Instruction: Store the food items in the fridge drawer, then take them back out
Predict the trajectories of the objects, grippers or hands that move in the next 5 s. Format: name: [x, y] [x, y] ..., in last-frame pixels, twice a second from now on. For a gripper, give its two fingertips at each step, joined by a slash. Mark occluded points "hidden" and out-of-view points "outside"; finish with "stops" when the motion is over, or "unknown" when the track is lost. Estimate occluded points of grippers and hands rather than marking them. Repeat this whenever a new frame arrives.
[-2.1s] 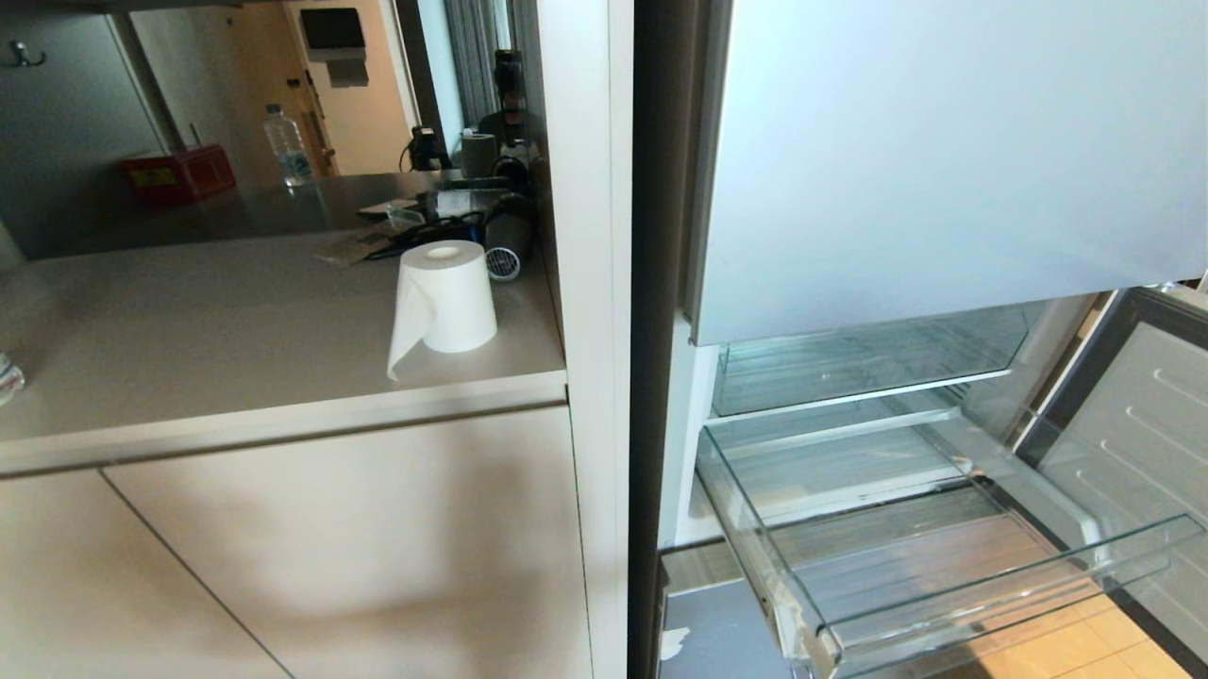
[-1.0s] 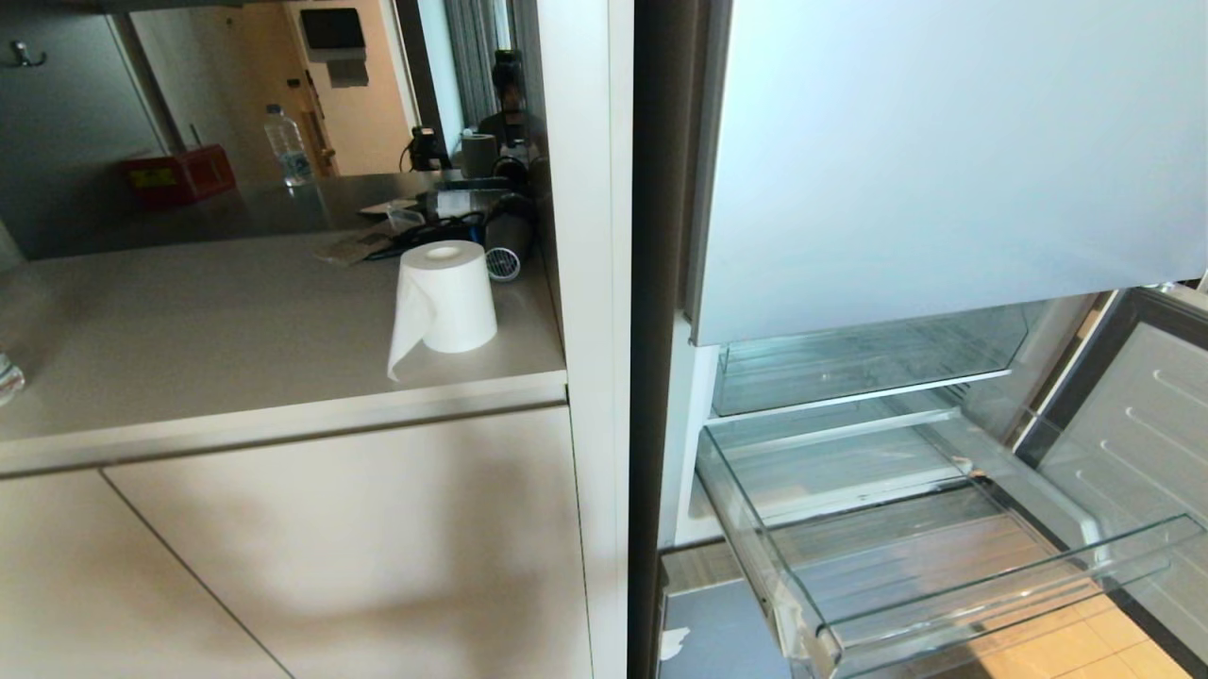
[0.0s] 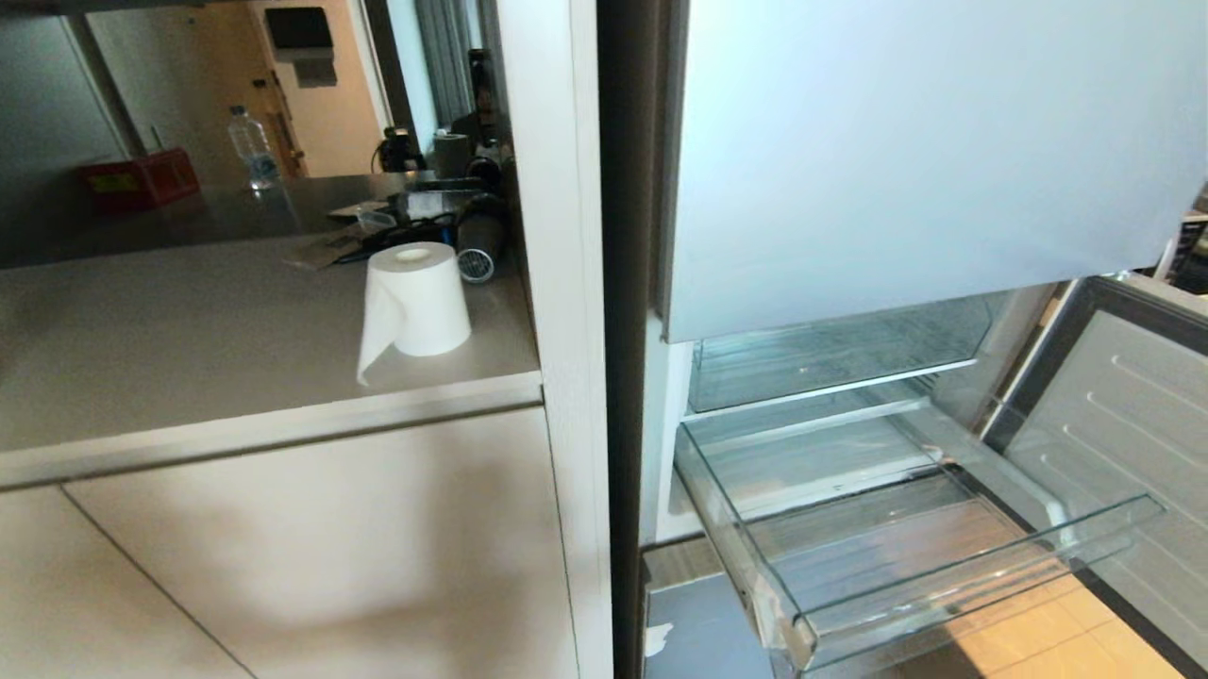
clear plastic fridge drawer: [883, 511] [715, 487] [596, 485] [533, 494] stops
silver fridge door with white lining: [1129, 466] [1036, 437] [932, 408] [855, 386] stops
orange bell pepper: hidden hidden hidden hidden hidden hidden hidden hidden [1204, 500] [1175, 501] [1153, 505]
black robot gripper: outside outside outside outside outside outside outside outside [1189, 498]/[1204, 471] [1156, 497]/[1178, 470] [1132, 497]/[1160, 471]

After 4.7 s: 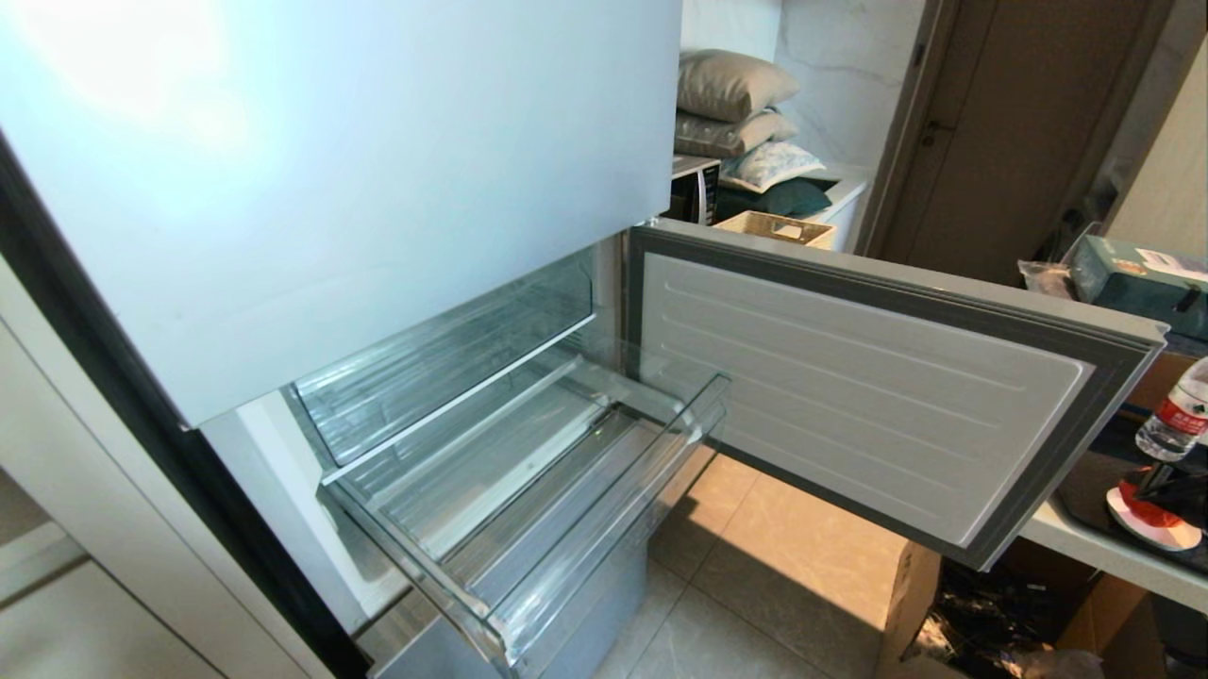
clear plastic fridge drawer: [528, 494] [528, 494] [528, 494] [528, 494] [528, 494] [528, 494] [528, 494] [578, 490] [628, 486] [718, 493] [836, 505]
silver fridge door with white lining: [849, 385] [849, 385] [849, 385] [849, 385] [849, 385] [849, 385] [849, 385] [910, 402] [970, 419] [1039, 439] [1114, 460]

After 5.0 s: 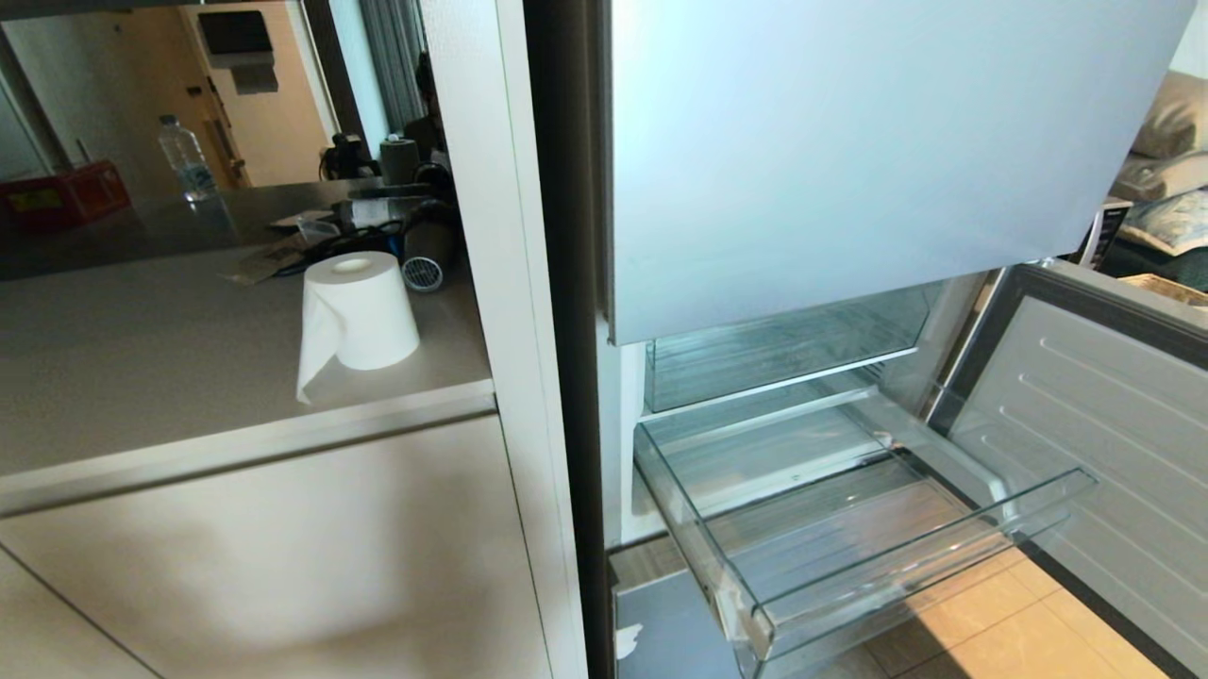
clear plastic fridge drawer: [836, 505] [836, 505] [832, 503] [804, 484] [774, 442] [761, 421] stops
black robot gripper: outside outside [986, 657]/[1022, 547] [894, 562]/[923, 463] [819, 468]/[869, 387] [829, 486]/[873, 404] [966, 533]/[1090, 452] outside outside outside outside

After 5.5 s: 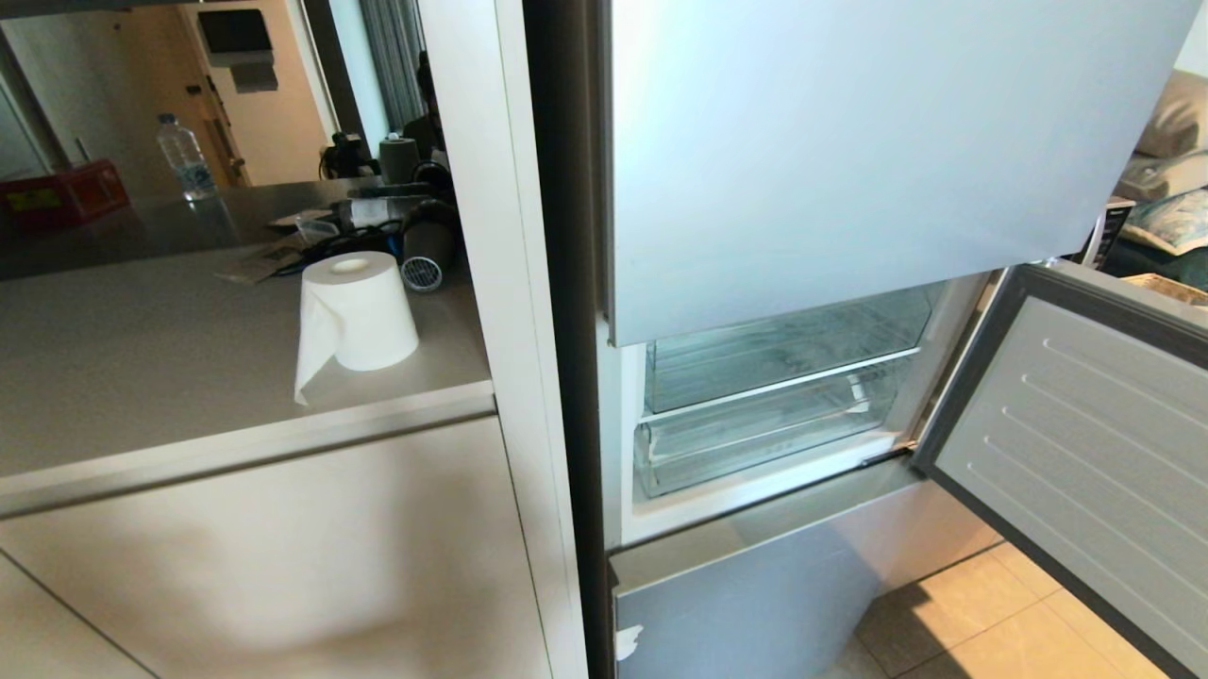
clear plastic fridge drawer: [761, 421] [668, 417] [587, 413] stops
silver fridge door with white lining: [1114, 460] [1053, 443] [1000, 428] [1000, 428] [1000, 428] [1000, 428] [1001, 429] [1002, 430] [1002, 445] [995, 470] [973, 491]

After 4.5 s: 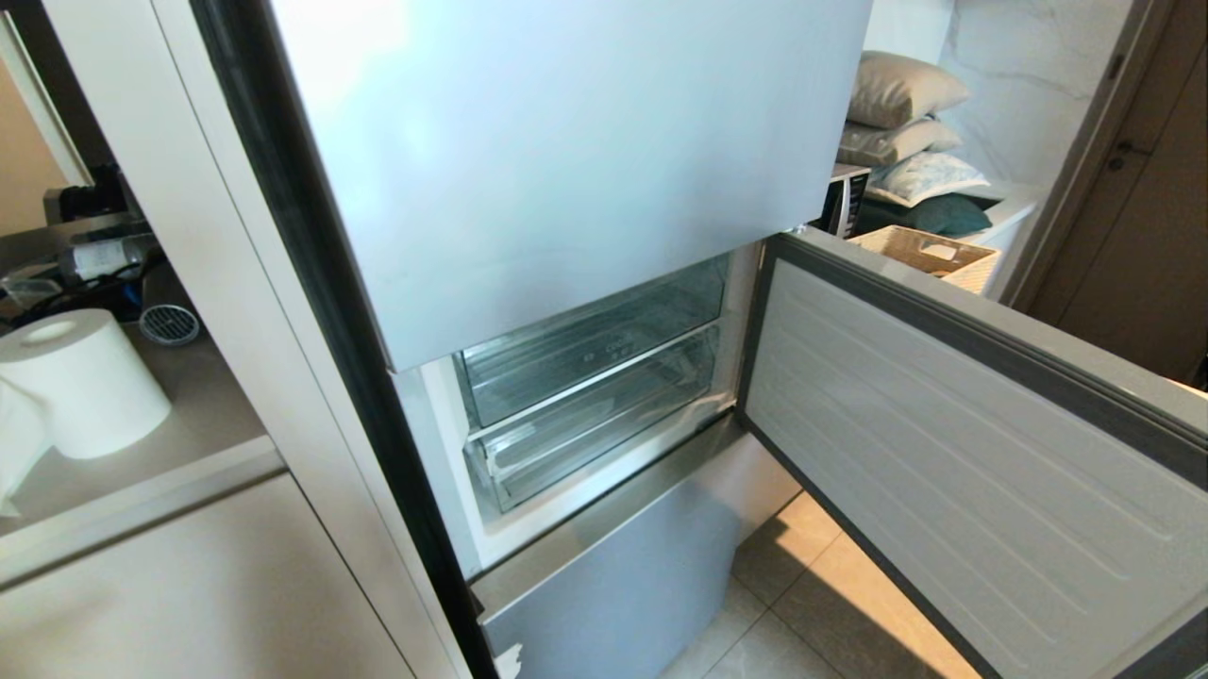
silver fridge door with white lining: [995, 471] [972, 493] [924, 501] [868, 506] [716, 484] [631, 445] [608, 415] stops
black robot gripper: outside outside outside [949, 430]/[973, 435] [770, 396]/[790, 395] [692, 399]/[746, 355] [814, 450]/[957, 373] [985, 496]/[1201, 430] outside outside outside

